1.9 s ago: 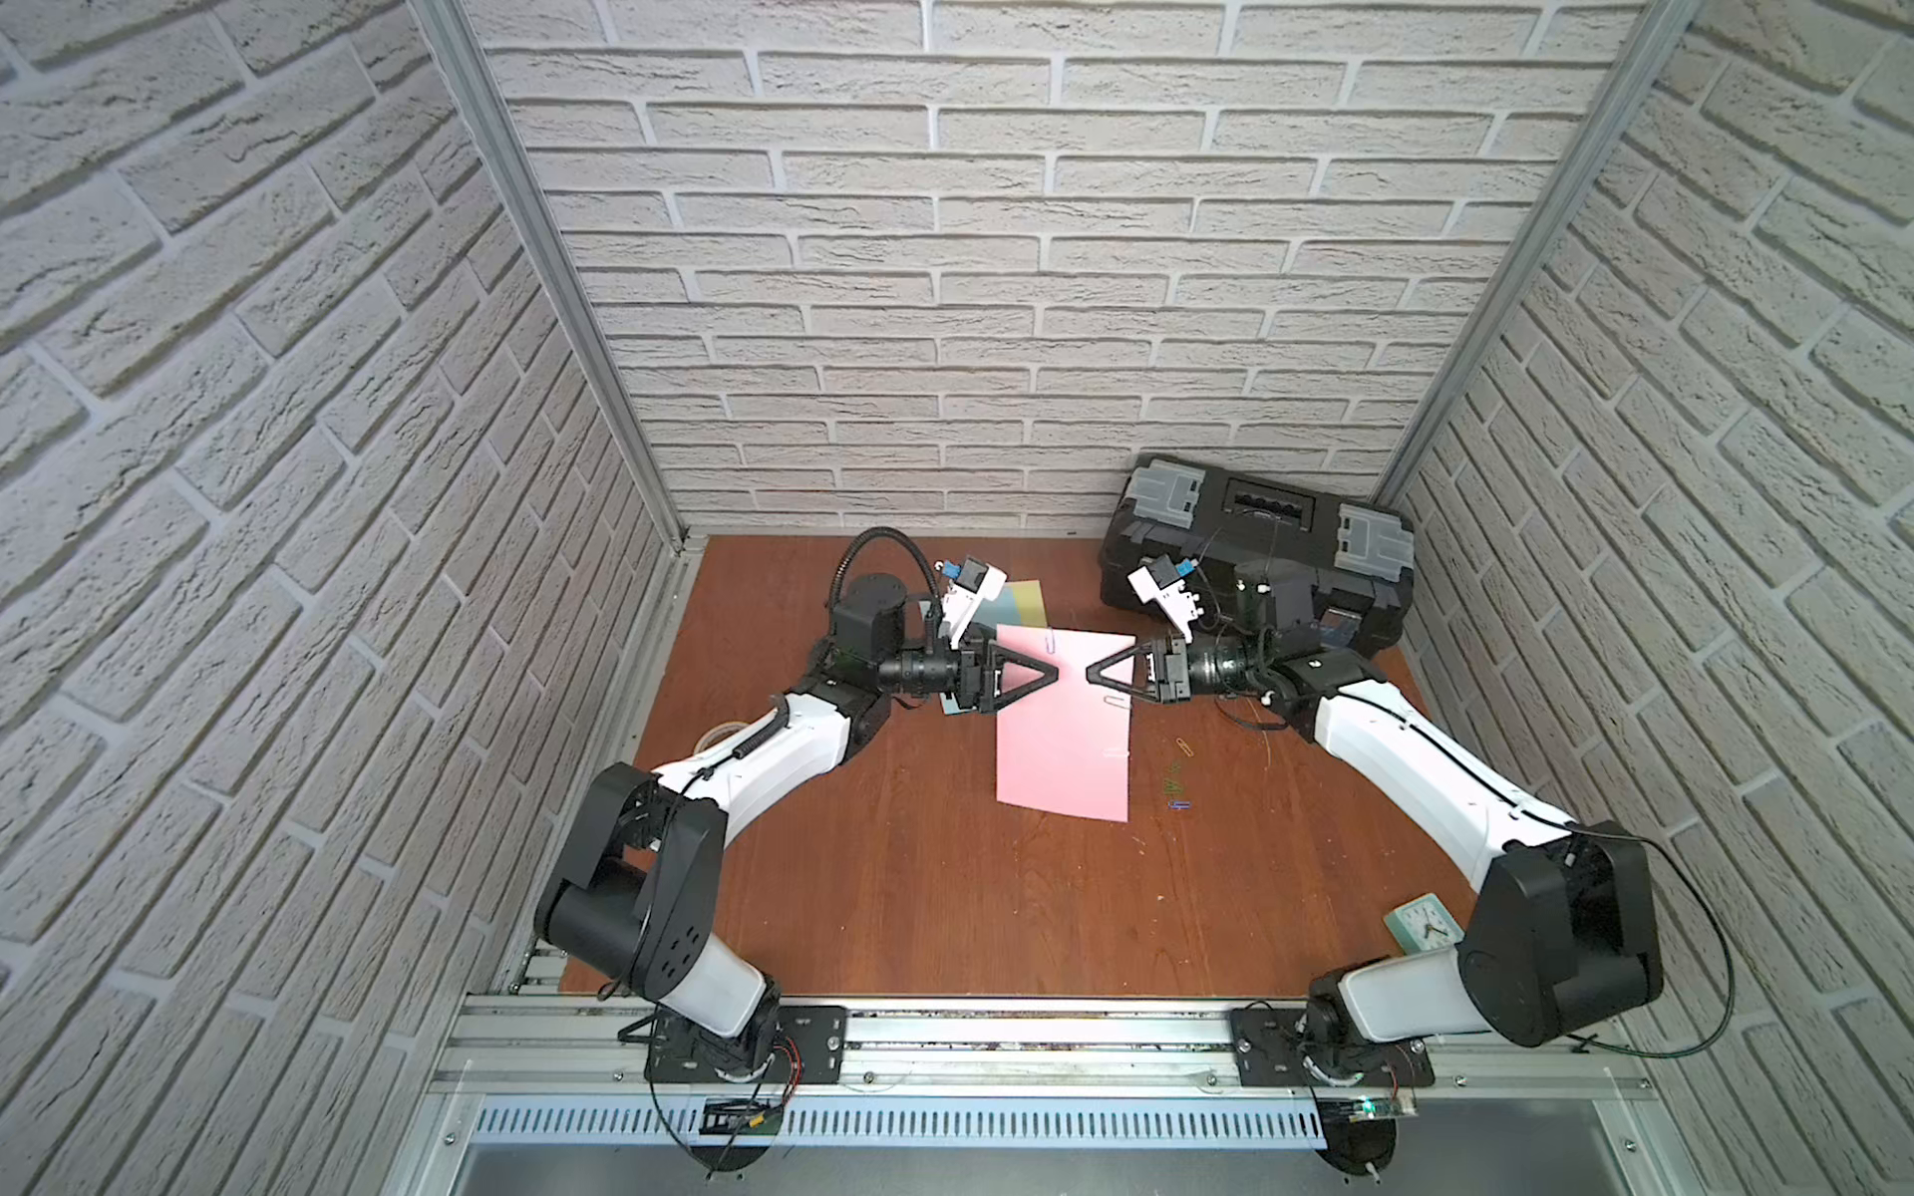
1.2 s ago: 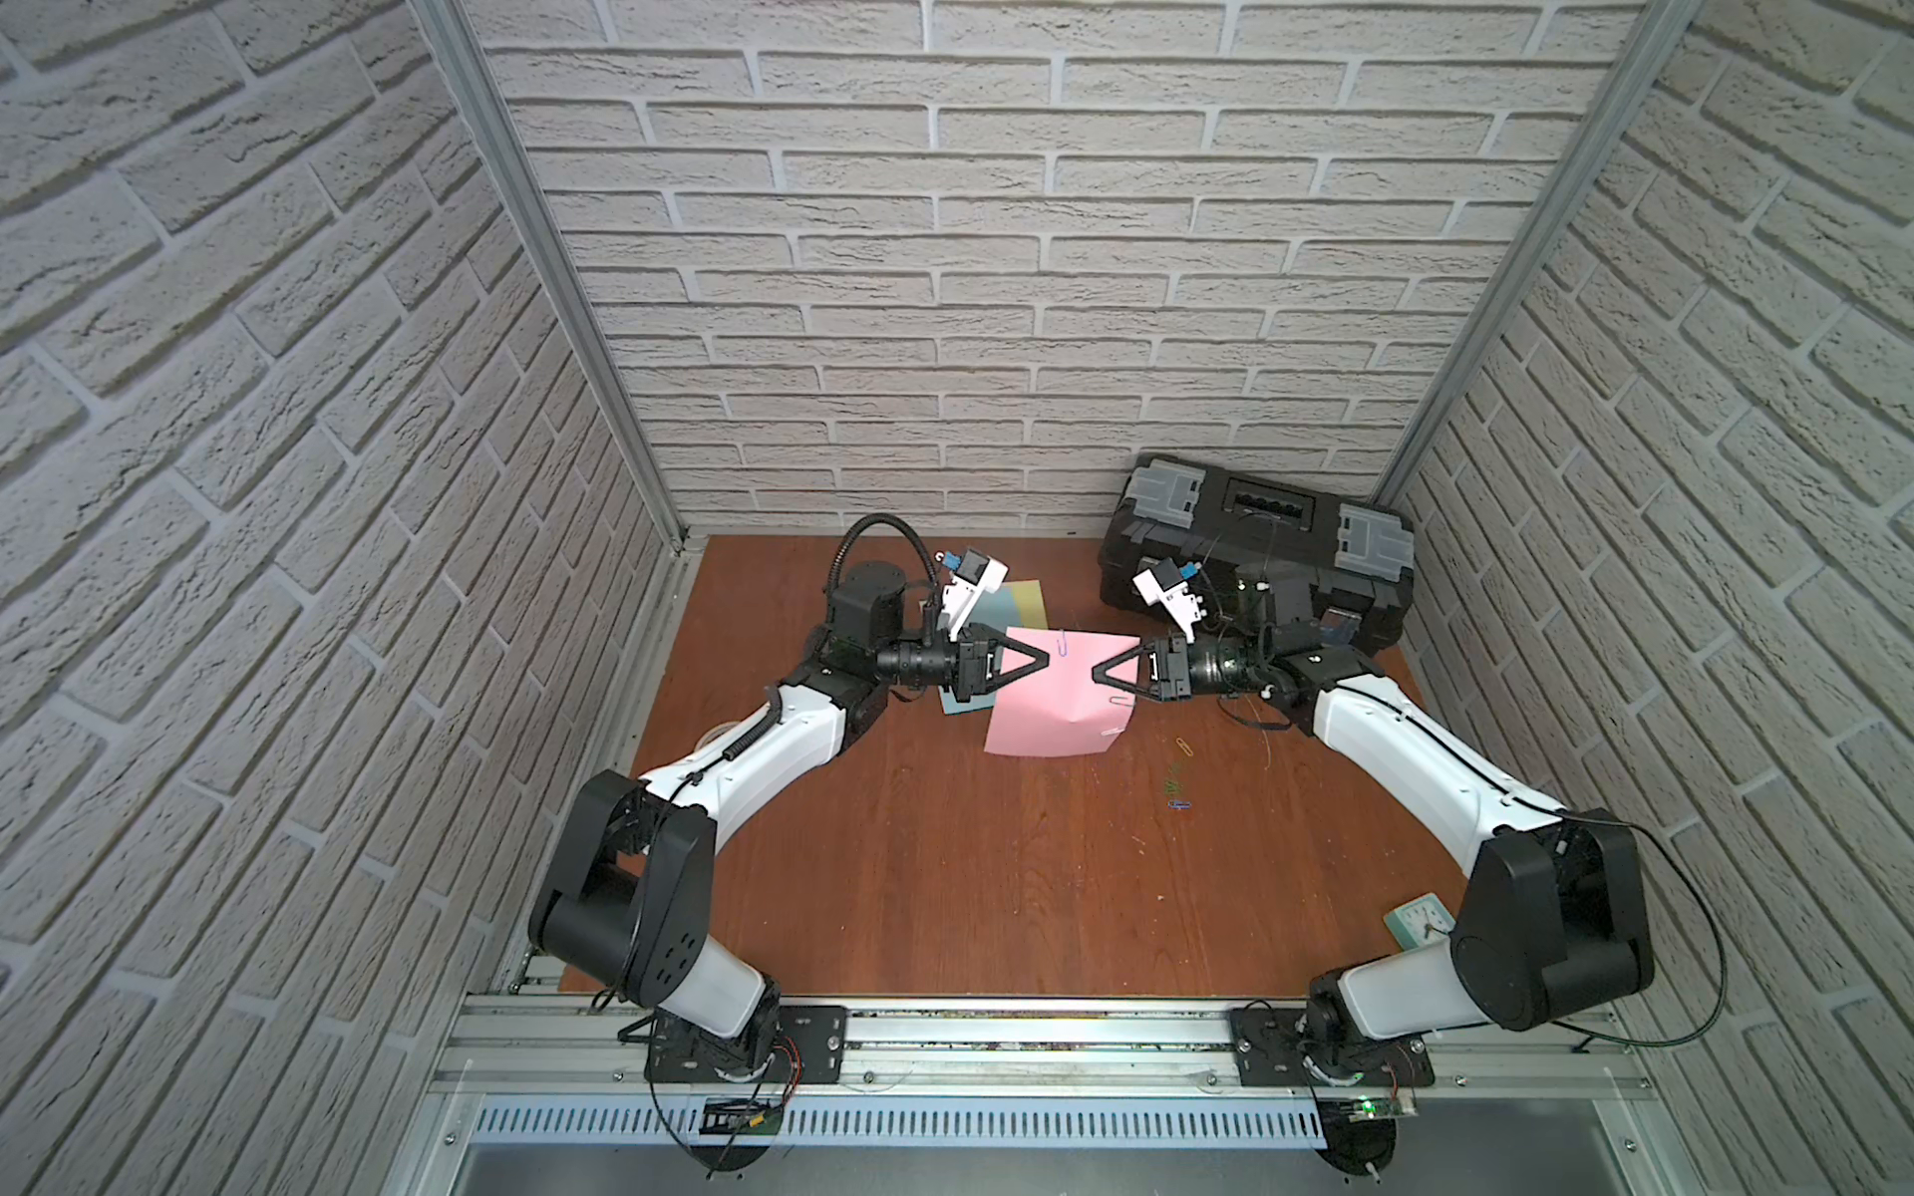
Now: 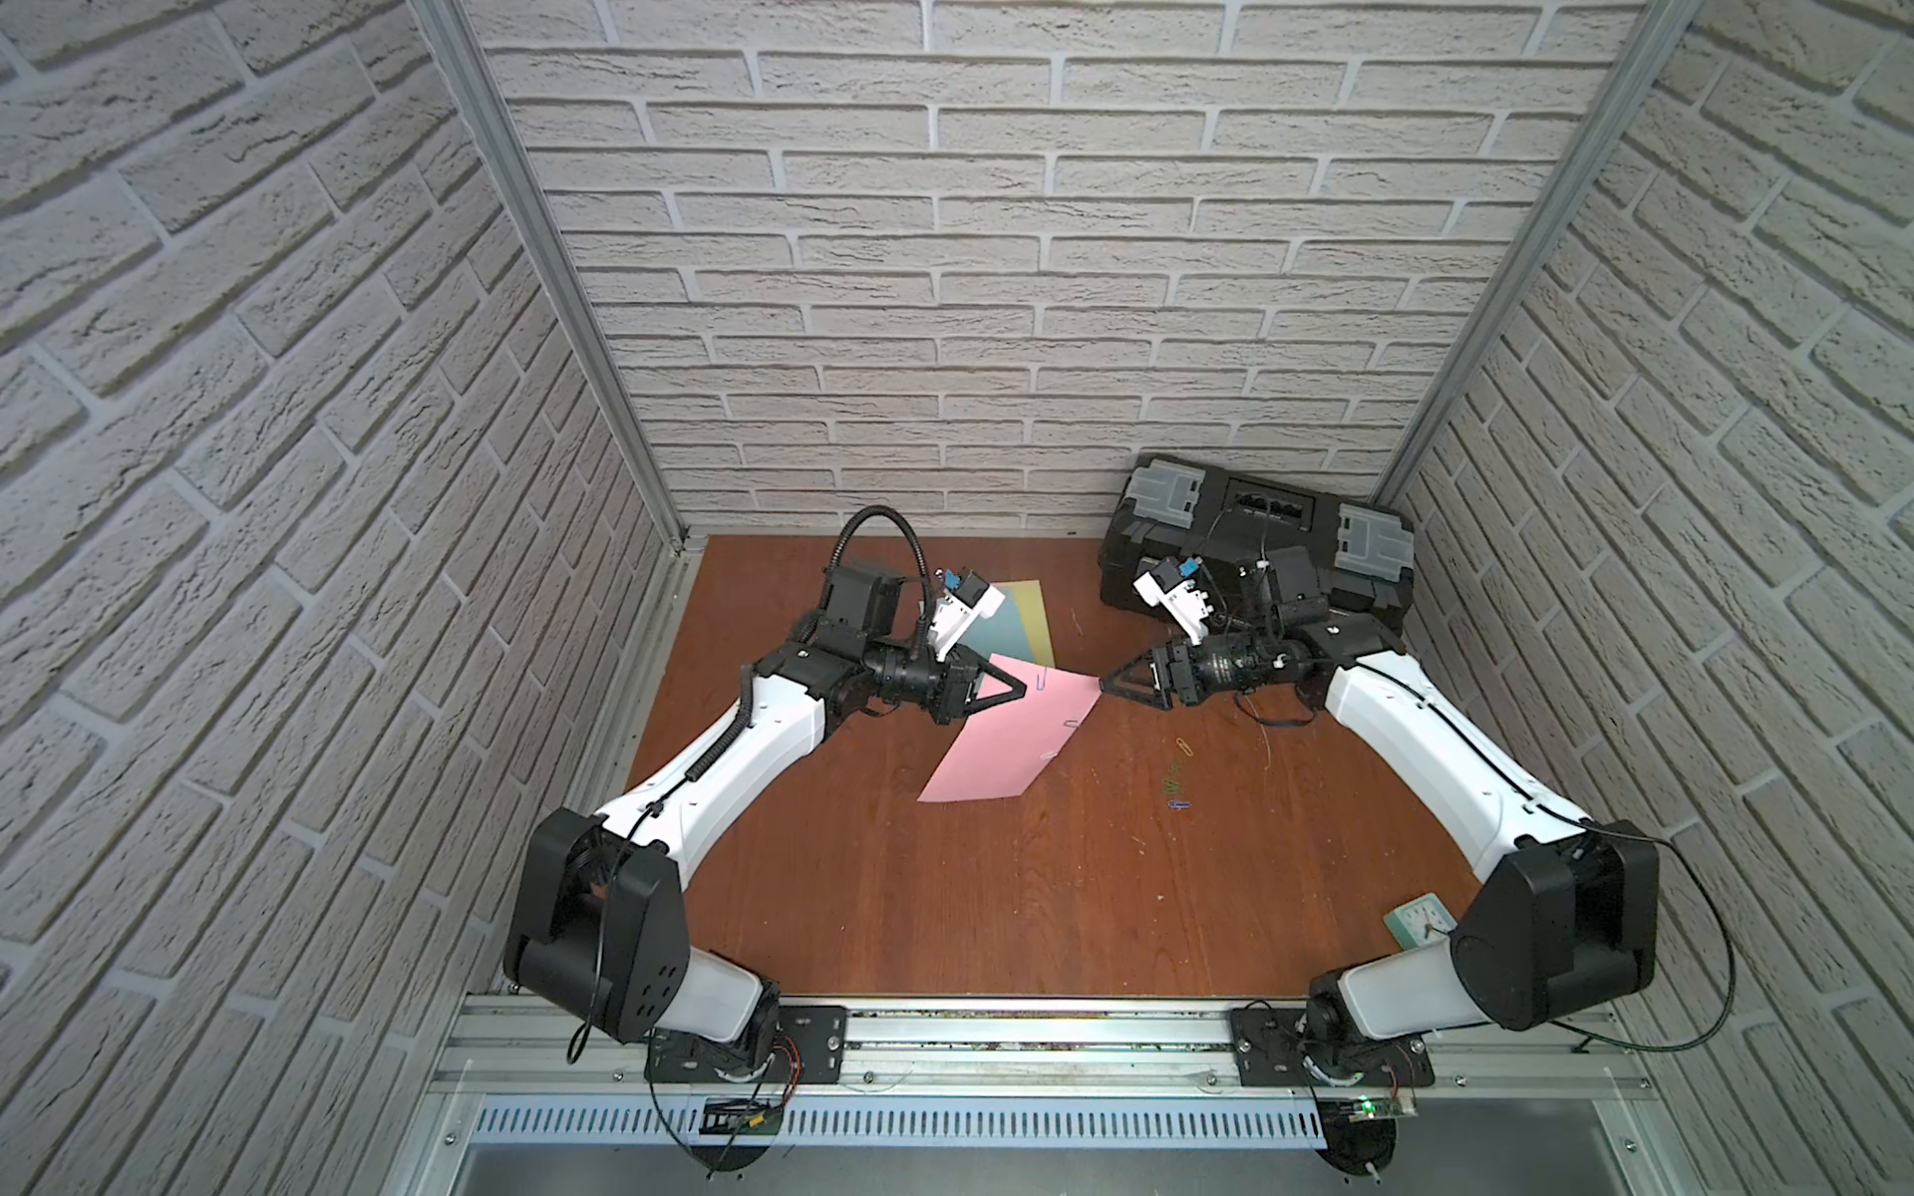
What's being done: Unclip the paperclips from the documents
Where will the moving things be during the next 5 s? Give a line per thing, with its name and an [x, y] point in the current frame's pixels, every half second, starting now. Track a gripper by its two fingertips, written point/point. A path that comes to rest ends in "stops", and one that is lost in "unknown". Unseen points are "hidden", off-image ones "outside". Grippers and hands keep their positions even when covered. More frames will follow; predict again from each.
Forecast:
pink paper sheet: [1014, 733] [1003, 759] [996, 774] [996, 772] [996, 771] [996, 771] [997, 769] [998, 767] [997, 770] stops
blue paperclip: [1044, 679] [1032, 705] [1026, 721] [1026, 718] [1023, 718] [1023, 718] [1024, 715] [1025, 713] stops
dark paperclip: [1068, 721] [1058, 752] [1053, 771] [1055, 771] [1056, 771] [1056, 771] [1056, 769] [1056, 767] [1053, 771] stops
pale paperclip: [1044, 756] [1032, 788] [1026, 807] [1028, 805] [1029, 804] [1029, 804] [1030, 802] [1031, 799] [1028, 804] stops
robot's left gripper: [1022, 690]/[1022, 690] [1009, 720]/[1009, 720] [1003, 730]/[1003, 730] stops
robot's right gripper: [1103, 684]/[1122, 675] [1066, 693]/[1074, 662] [1027, 719]/[1025, 696] [1021, 726]/[1019, 717] [1017, 725]/[1017, 723] [1020, 721]/[1019, 720] [1021, 719]/[1021, 718] [1022, 717]/[1022, 716] [1024, 710]/[1024, 709] [1031, 699]/[1030, 697] [1031, 696]/[1031, 694]

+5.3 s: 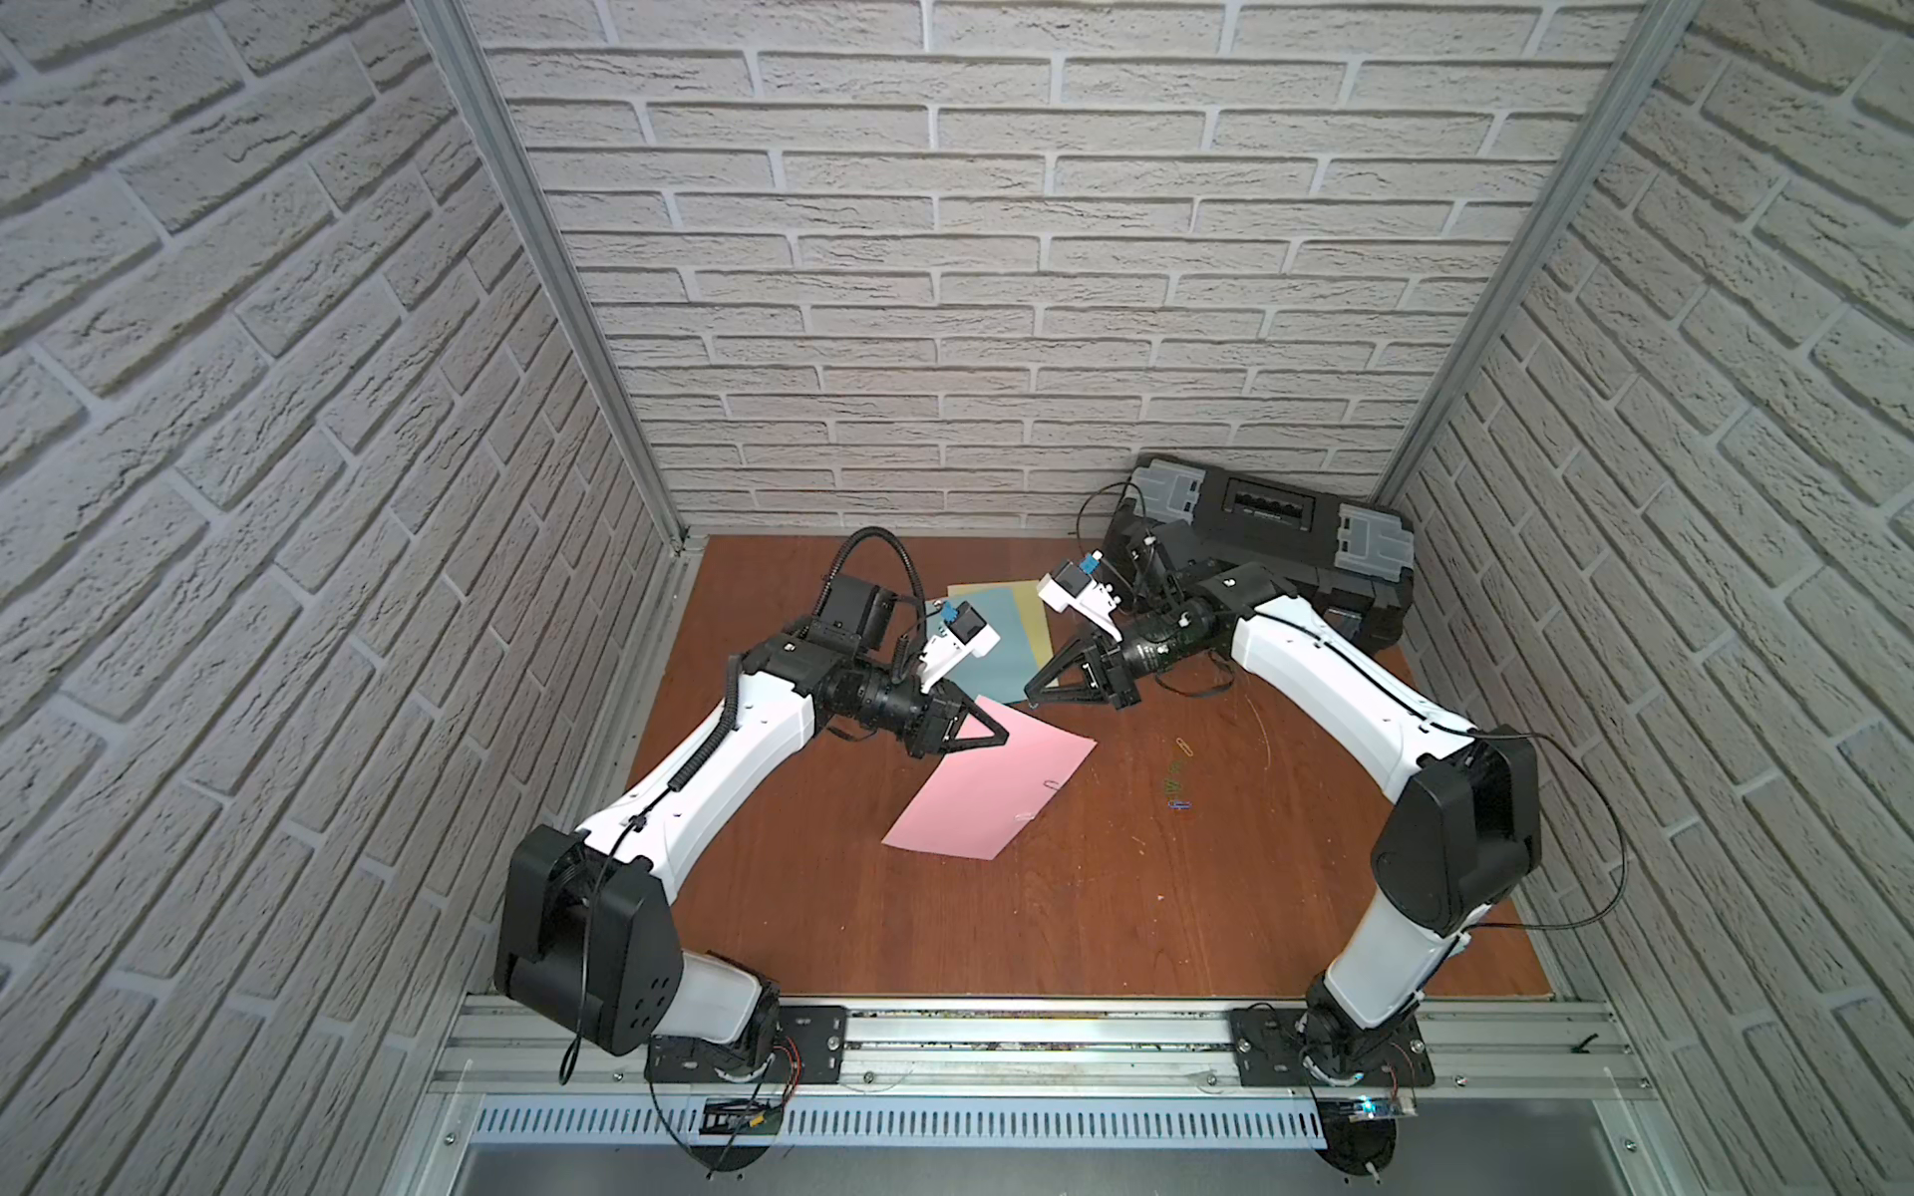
pink paper sheet: [990, 783] [990, 783] [985, 776] [984, 772] [986, 752] [993, 711] [1003, 707] stops
blue paperclip: [1026, 700] [1080, 715] [1134, 743] [1139, 762] stops
dark paperclip: [1047, 783] [1044, 783] [1041, 776] [1038, 770] [1043, 741] [1052, 689] [1065, 689] stops
pale paperclip: [1020, 816] [1017, 816] [1012, 809] [1011, 805] [1020, 780] [1034, 732] [1050, 733] stops
robot's left gripper: [1005, 738]/[1005, 739] [1004, 740]/[1004, 740] [1002, 734]/[1002, 735] [1000, 730]/[1000, 731] [994, 705]/[994, 706] [991, 657]/[991, 657] [995, 653]/[995, 653] [994, 653]/[995, 653] [994, 656]/[999, 664] [1004, 670]/[1005, 672] [1002, 669]/[1002, 669]
robot's right gripper: [1032, 694]/[1032, 692] [1082, 710]/[1082, 709] [1144, 739]/[1147, 739] [1158, 755]/[1166, 755] [1121, 731]/[1143, 727] [1081, 709]/[1088, 687] [1048, 669]/[1046, 649] [1046, 666]/[1046, 666] [1048, 655]/[1048, 654] [1049, 659]/[1049, 659] [1056, 672]/[1053, 653]

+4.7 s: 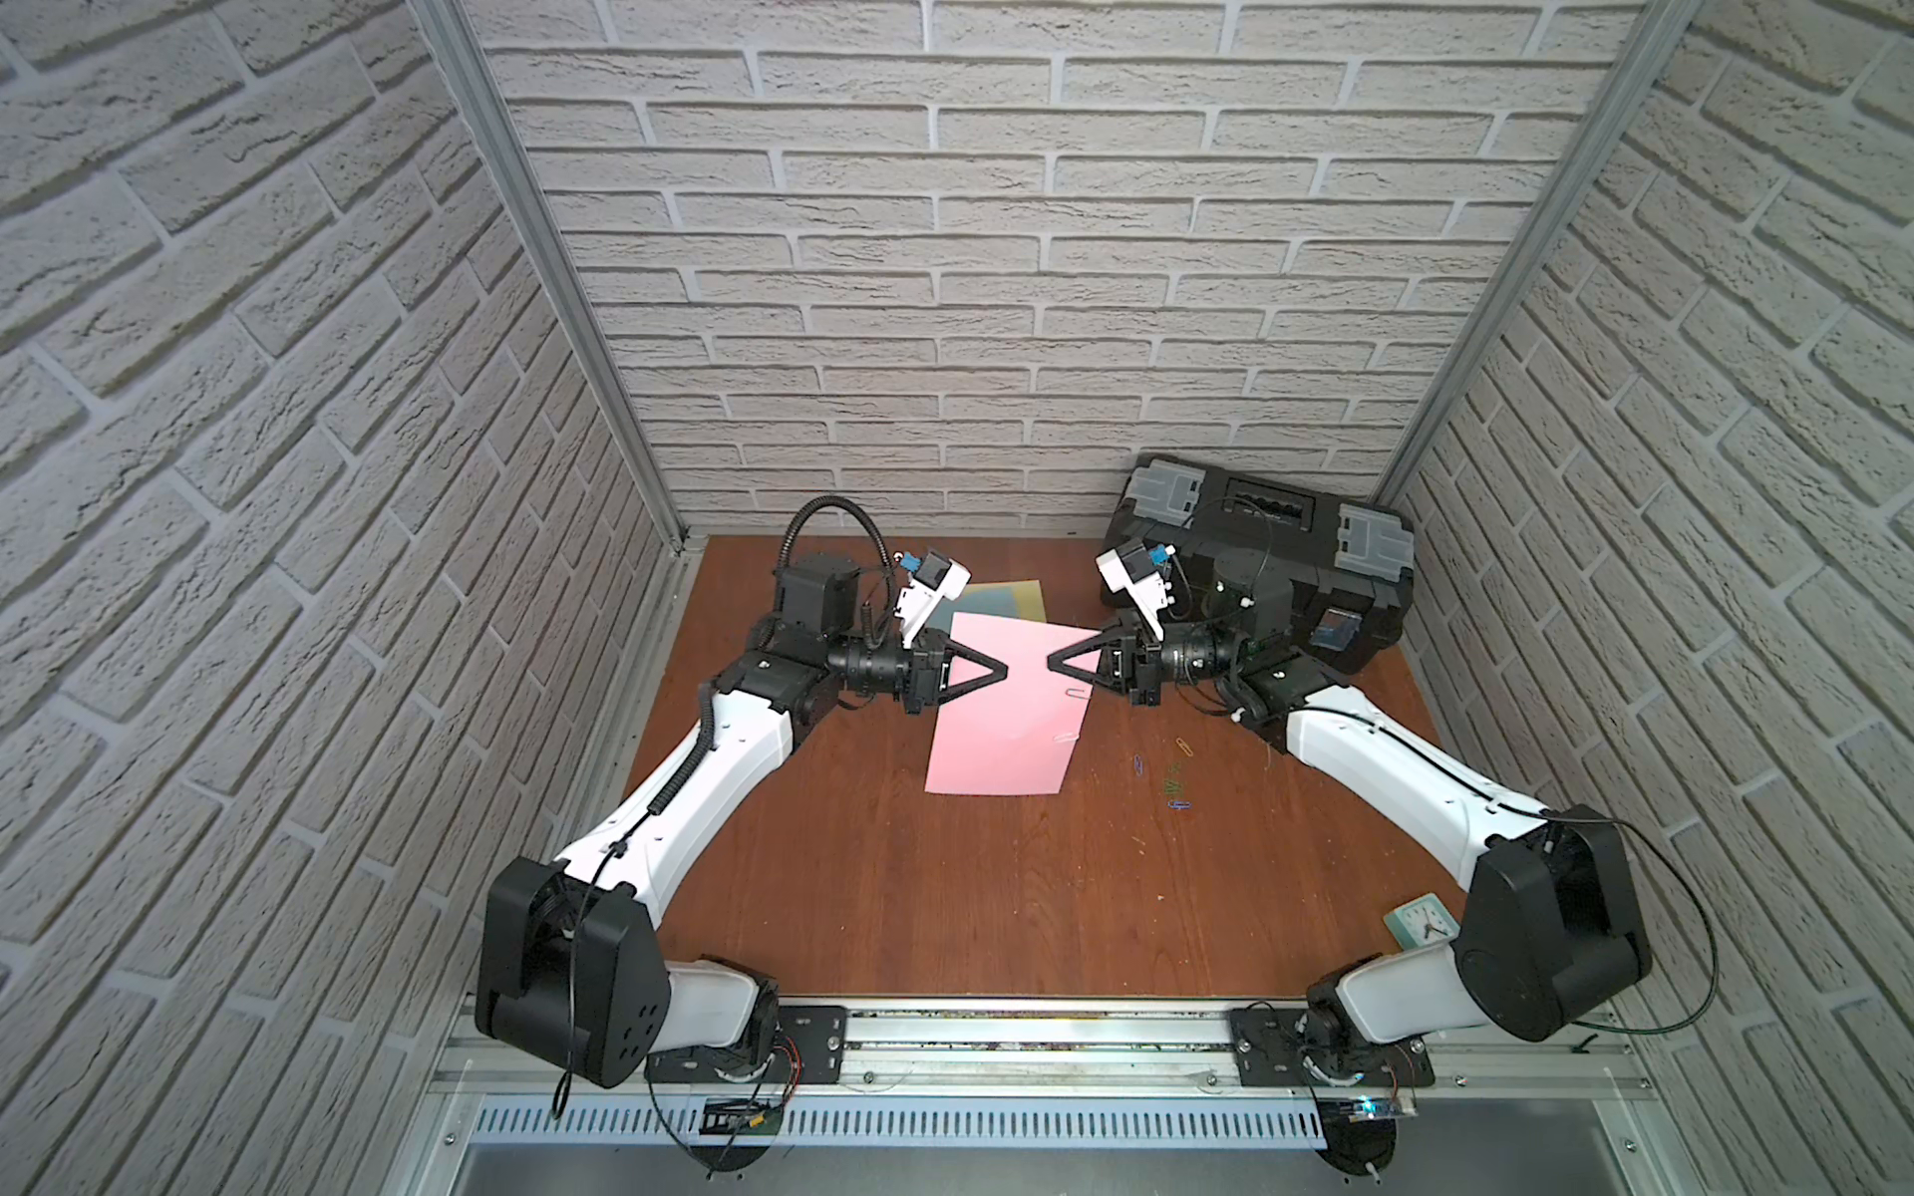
dark paperclip: [1074, 694] [1068, 684] [1065, 679] [1065, 679] [1065, 679] [1065, 683] [1065, 685] [1065, 685] [1072, 687] [1111, 713] [1159, 756]
robot's right gripper: [1049, 661]/[1049, 658] [1066, 680]/[1064, 660] [1068, 683]/[1065, 670] [1065, 683]/[1063, 677] [1063, 681]/[1062, 677] [1063, 681]/[1063, 680] [1062, 683]/[1062, 682] [1066, 682]/[1065, 681] [1072, 685]/[1071, 684] [1114, 713]/[1115, 713] [1161, 758]/[1165, 759]

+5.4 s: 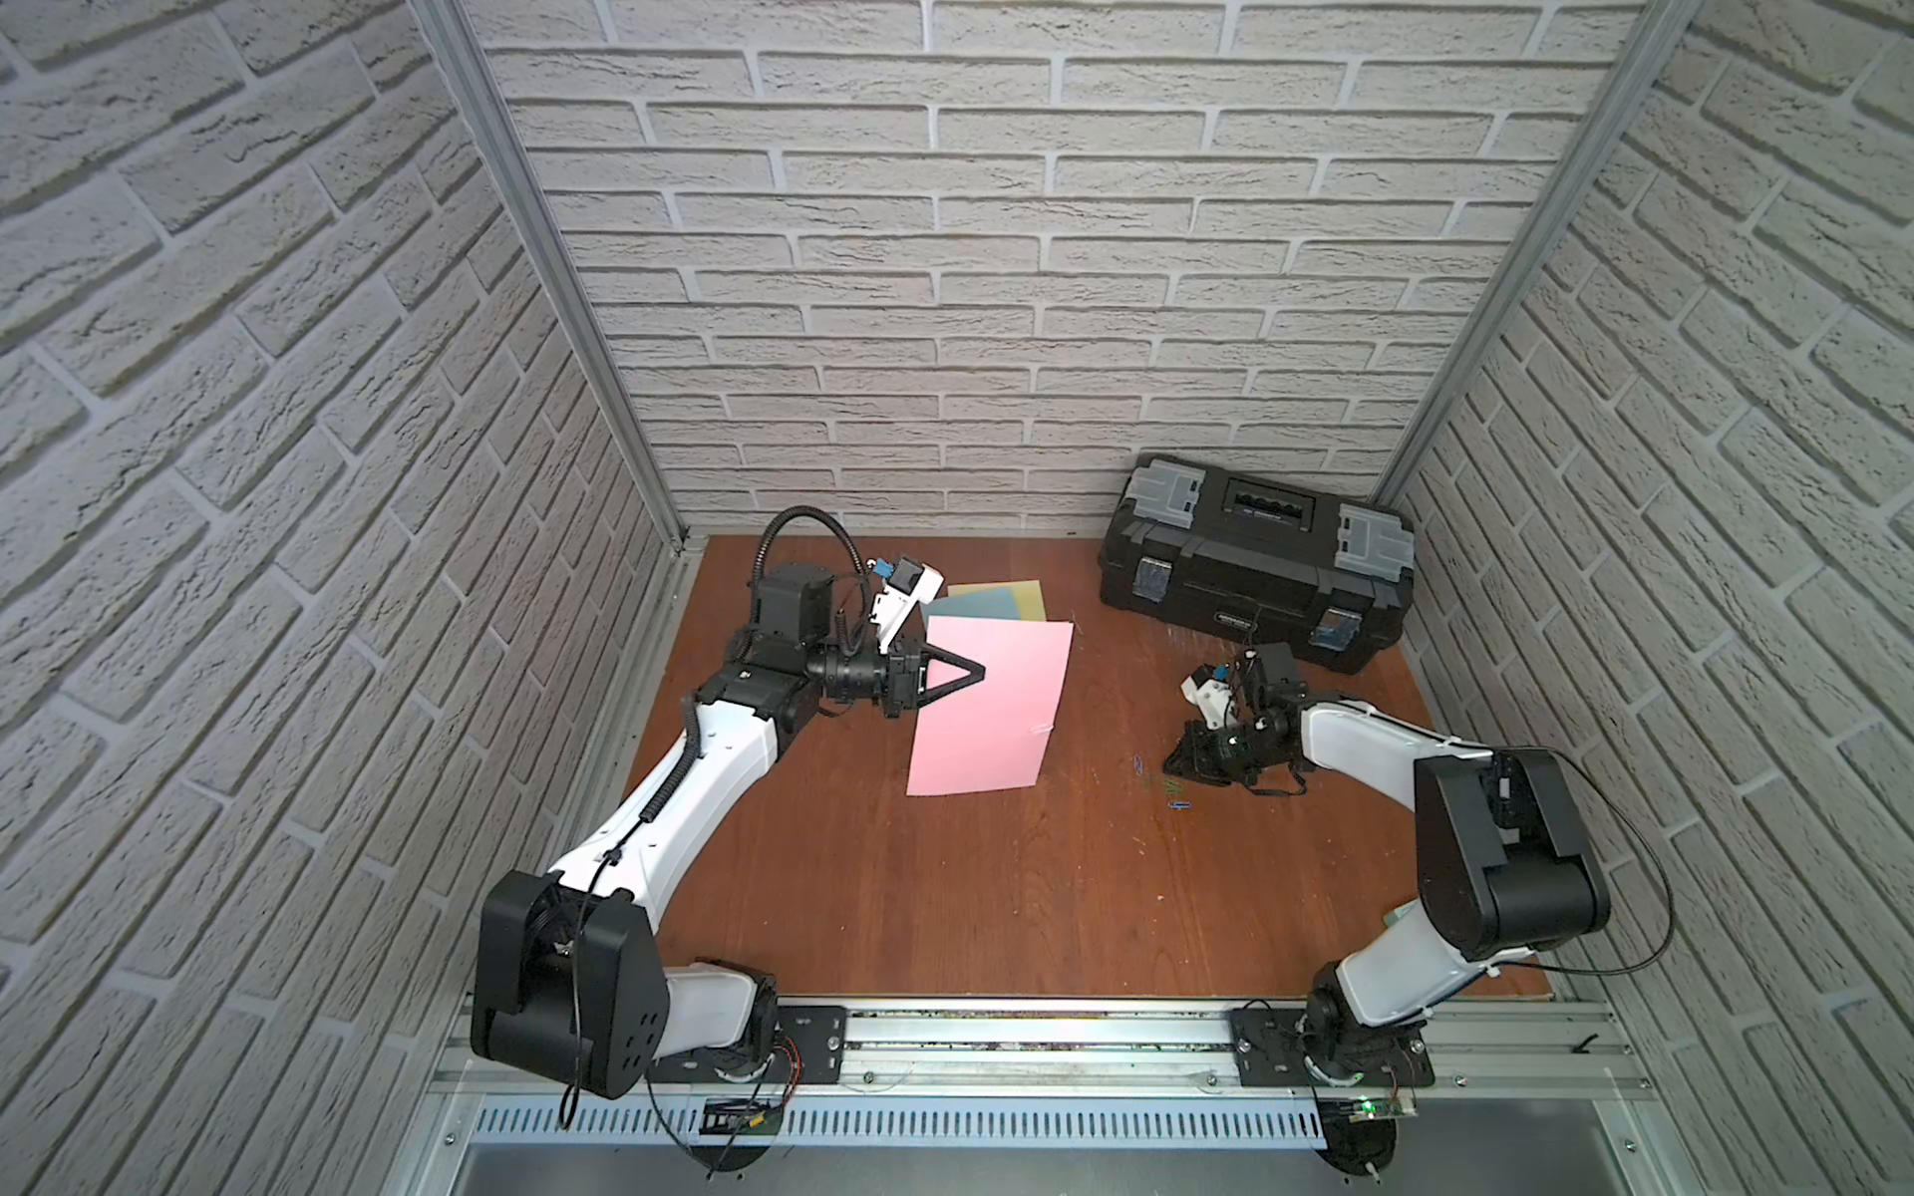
pink paper sheet: [987, 706] [989, 701] [1005, 700] [1015, 700] [1022, 700] [1032, 691] [1042, 685] [1039, 678] [1027, 665] stops
pale paperclip: [1038, 736] [1040, 731] [1054, 730] [1064, 730] [1072, 732] [1082, 726] [1090, 725] [1087, 718] [1076, 702] [1069, 691] [1067, 687]
robot's left gripper: [980, 672]/[980, 672] [981, 669]/[981, 670] [999, 665]/[999, 665] [1017, 669]/[1017, 669] [1018, 671]/[1018, 671] [1015, 670]/[1020, 679] [1016, 678]/[1019, 682] [1018, 676]/[1018, 676] [1005, 663]/[1005, 663] stops
robot's right gripper: [1165, 769]/[1169, 770] [1145, 753]/[1160, 756] [1104, 705]/[1113, 690] [1071, 689]/[1072, 669] [1063, 671]/[1063, 671] [1072, 660]/[1072, 660] [1085, 649]/[1085, 649] [1085, 660]/[1086, 646] [1081, 694]/[1081, 681] [1073, 698]/[1073, 684] [1067, 684]/[1065, 669]

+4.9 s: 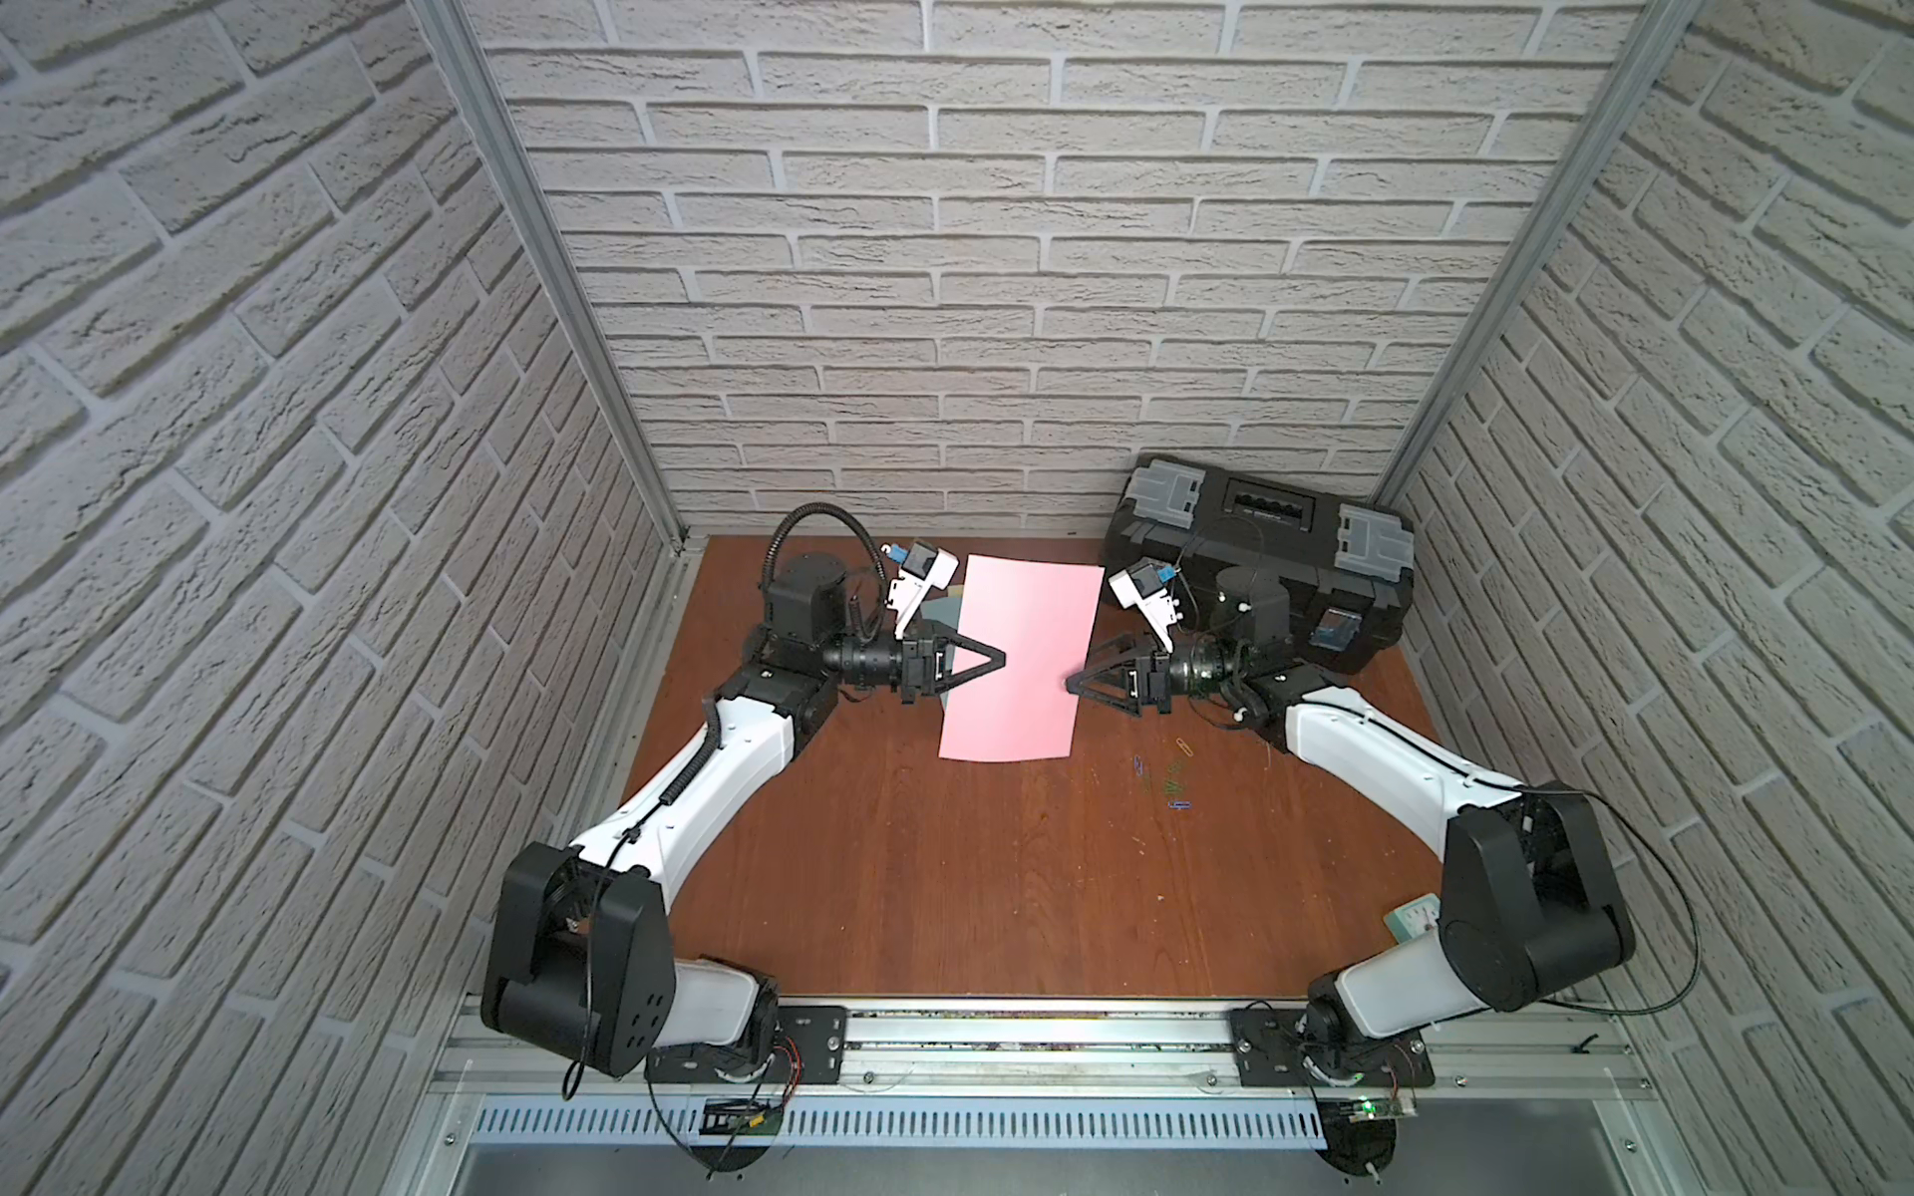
pale paperclip: [1068, 688] [1066, 685] [1068, 687] [1070, 685] [1068, 686] [1067, 690] [1065, 694] [1067, 696] [1073, 699] [1095, 704] [1129, 722]
robot's right gripper: [1067, 683]/[1066, 668] [1066, 690]/[1062, 679] [1066, 690]/[1063, 683] [1065, 684]/[1064, 682] [1065, 688]/[1065, 687] [1064, 689]/[1064, 688] [1063, 692]/[1063, 691] [1066, 693]/[1065, 692] [1071, 696]/[1071, 695] [1086, 690]/[1086, 689] [1143, 716]/[1144, 716]

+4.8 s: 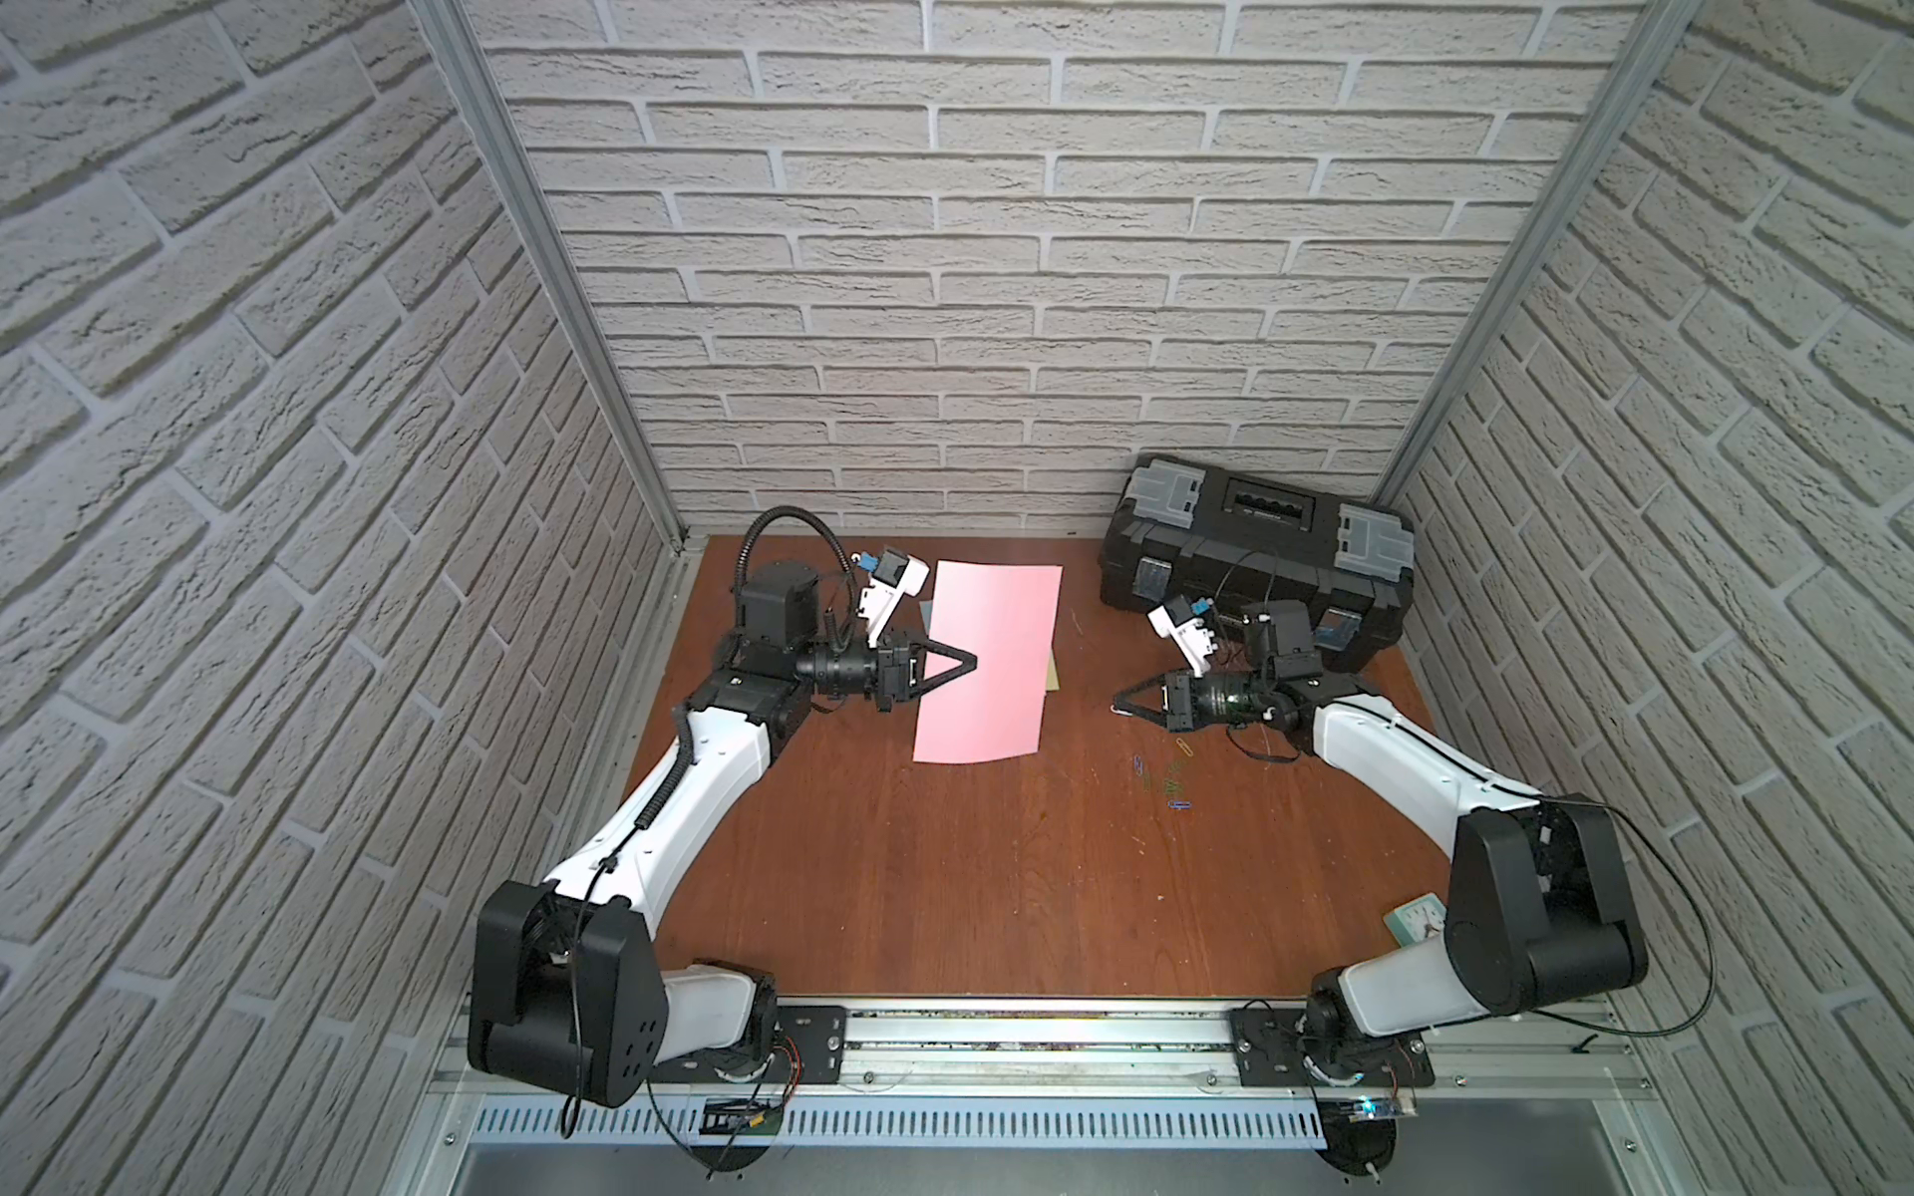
pink paper sheet: [987, 661] [987, 663] [987, 664] [983, 662] [963, 660] [938, 659] [931, 666] [924, 673] stops
pale paperclip: [1115, 706] [1145, 740] [1163, 768] stops
robot's left gripper: [972, 661]/[972, 661] [972, 661]/[972, 661] [971, 664]/[971, 664] [970, 661]/[970, 661] [957, 644]/[958, 644] [917, 654]/[917, 653] [880, 671]/[898, 665] [822, 663]/[875, 652] [789, 660]/[856, 657] [757, 693]/[828, 690] [727, 701]/[800, 694]
robot's right gripper: [1116, 700]/[1117, 700] [1155, 737]/[1156, 738] [1159, 762]/[1165, 764] [1159, 757]/[1175, 761] [1151, 724]/[1179, 730] [1152, 723]/[1182, 728] [1154, 722]/[1184, 727] [1156, 717]/[1191, 720] [1163, 690]/[1206, 687] [1181, 685]/[1236, 682] [1208, 696]/[1269, 692]

